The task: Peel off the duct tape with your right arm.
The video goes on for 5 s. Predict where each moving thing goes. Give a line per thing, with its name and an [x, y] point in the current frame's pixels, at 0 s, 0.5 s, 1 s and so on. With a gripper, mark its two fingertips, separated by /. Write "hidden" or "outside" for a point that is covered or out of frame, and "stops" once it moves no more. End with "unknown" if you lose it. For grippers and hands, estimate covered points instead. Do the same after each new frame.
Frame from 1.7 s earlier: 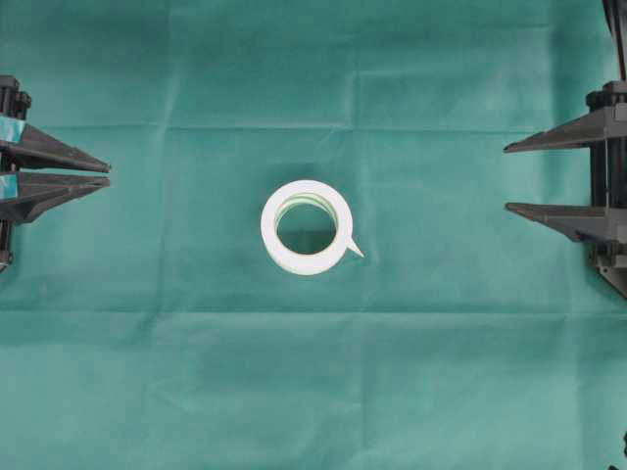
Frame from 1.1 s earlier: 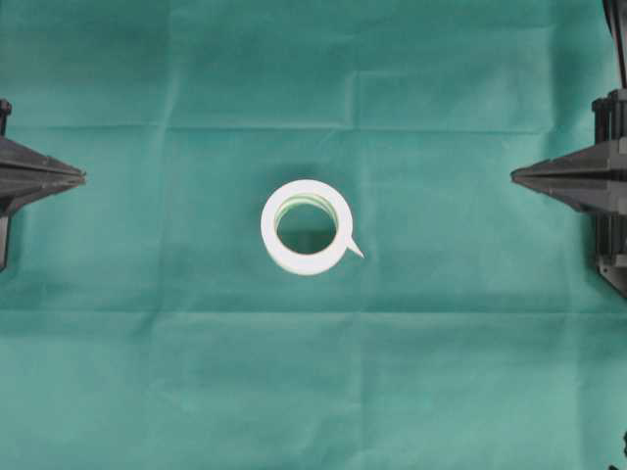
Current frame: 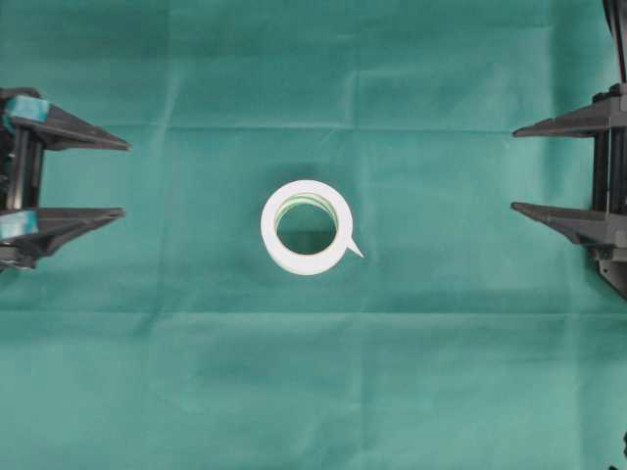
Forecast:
robot's left gripper: [133, 141]/[125, 227] [208, 147]/[203, 232] [280, 150]/[278, 235] [302, 159]/[301, 242] [307, 196]/[303, 272] [308, 204]/[304, 278] [319, 220]/[315, 290] [321, 231]/[317, 296] [323, 235]/[320, 299] [321, 238]/[318, 298] [317, 264]/[316, 278]

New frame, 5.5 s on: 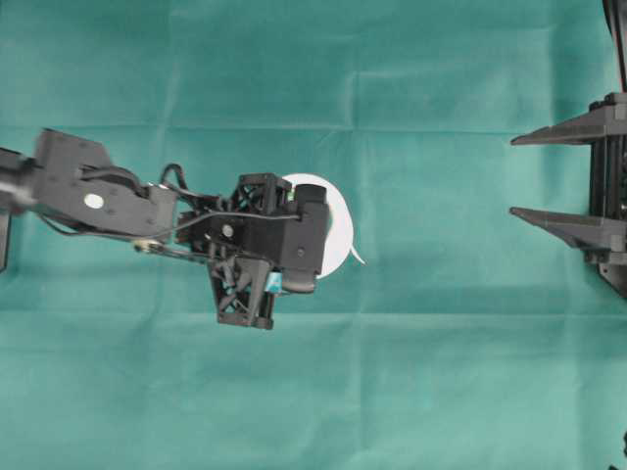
white duct tape roll: [304, 226] [295, 215] [291, 200] [292, 183] [291, 181] [291, 179] [287, 181] stops
robot's left gripper: [318, 264]/[316, 280] [307, 254]/[304, 272] [307, 243]/[304, 262] [308, 221]/[306, 239] [308, 221]/[306, 239] [308, 220]/[306, 238] [306, 221]/[304, 239] [304, 220]/[302, 237] [303, 219]/[301, 237] [303, 219]/[301, 237] [296, 221]/[294, 239]
robot's right gripper: [517, 220]/[513, 139] [517, 220]/[513, 139] [510, 222]/[506, 141] [463, 224]/[460, 145] [398, 229]/[395, 151] [347, 234]/[343, 157] [339, 225]/[336, 165] [338, 201]/[338, 188] [340, 196]/[340, 195] [341, 195]/[341, 194] [346, 178]/[346, 177]

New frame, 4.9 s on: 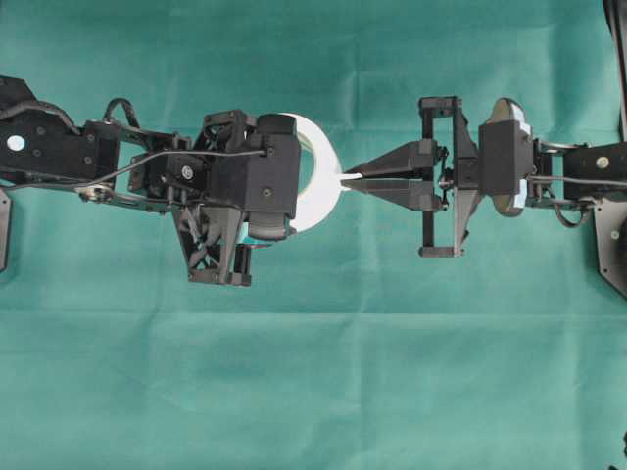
white duct tape roll: [285, 173] [280, 202] [291, 232] [301, 262] [310, 274] [261, 235] [214, 189] [175, 152] [165, 112] [111, 86] [115, 88]
robot's left gripper: [298, 220]/[296, 237] [294, 250]/[291, 268] [293, 300]/[288, 318] [301, 324]/[294, 343] [308, 328]/[301, 349] [244, 298]/[237, 323] [188, 234]/[183, 261] [159, 215]/[157, 243] [156, 178]/[156, 205] [120, 157]/[122, 186] [119, 158]/[121, 187]
robot's right gripper: [344, 181]/[344, 181] [350, 170]/[350, 169] [351, 170]/[351, 169] [354, 168]/[354, 167] [360, 161]/[360, 161] [361, 161]/[361, 160] [359, 163]/[359, 162] [357, 164]/[357, 164] [355, 173]/[355, 173] [353, 188]/[353, 187] [351, 190]/[351, 190]

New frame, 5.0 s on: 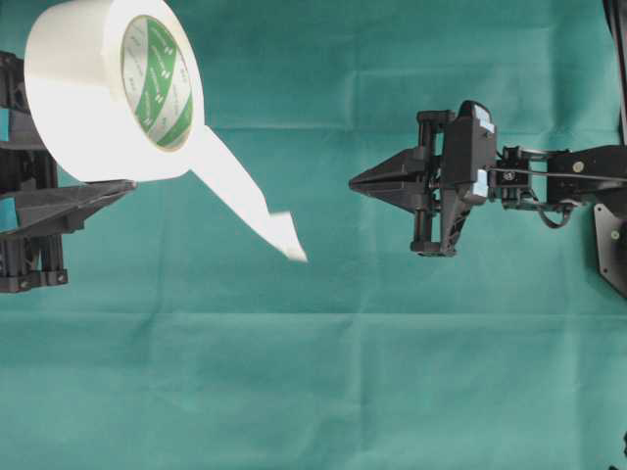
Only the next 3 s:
robot's right gripper: [351, 190]/[351, 190] [387, 178]/[387, 178] [429, 174]/[429, 174] [524, 172]/[524, 171] [522, 180]/[522, 180] [521, 191]/[521, 190] [522, 221]/[522, 220]

